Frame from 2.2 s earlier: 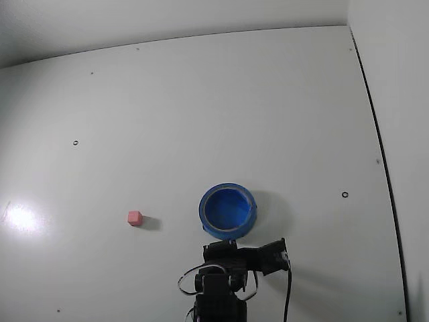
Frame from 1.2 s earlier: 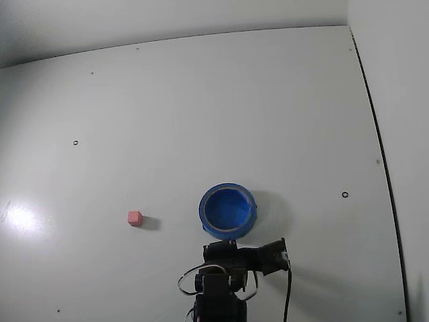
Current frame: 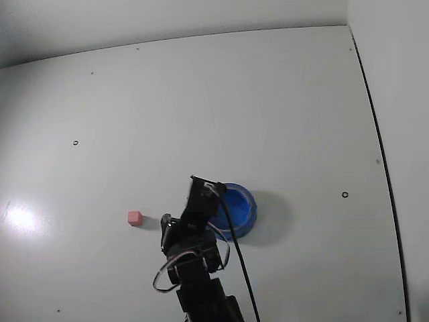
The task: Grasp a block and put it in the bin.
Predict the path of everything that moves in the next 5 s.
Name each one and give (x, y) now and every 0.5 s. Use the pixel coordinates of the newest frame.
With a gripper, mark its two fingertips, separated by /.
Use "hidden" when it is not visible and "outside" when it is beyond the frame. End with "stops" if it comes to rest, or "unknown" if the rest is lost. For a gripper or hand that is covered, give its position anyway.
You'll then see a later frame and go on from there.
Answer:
gripper: (190, 217)/(173, 207) (146, 213)/(127, 206) (131, 216)/(113, 211) (131, 215)/(113, 210) (135, 221)/(118, 216) (144, 217)/(127, 214) (151, 213)/(134, 208) (153, 211)/(145, 209) (205, 167)/(200, 160) (229, 209)/(225, 202) (229, 203)/(224, 194)

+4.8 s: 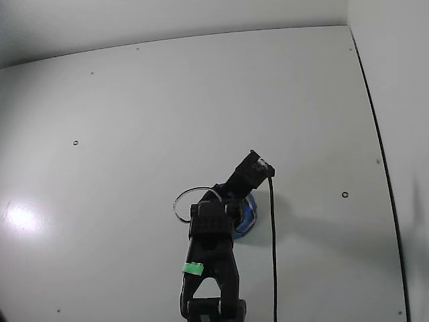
gripper: (229, 204)/(224, 197) (229, 204)/(220, 189) (222, 169)/(222, 169) (214, 192)/(214, 192) (222, 240)/(222, 240) stops

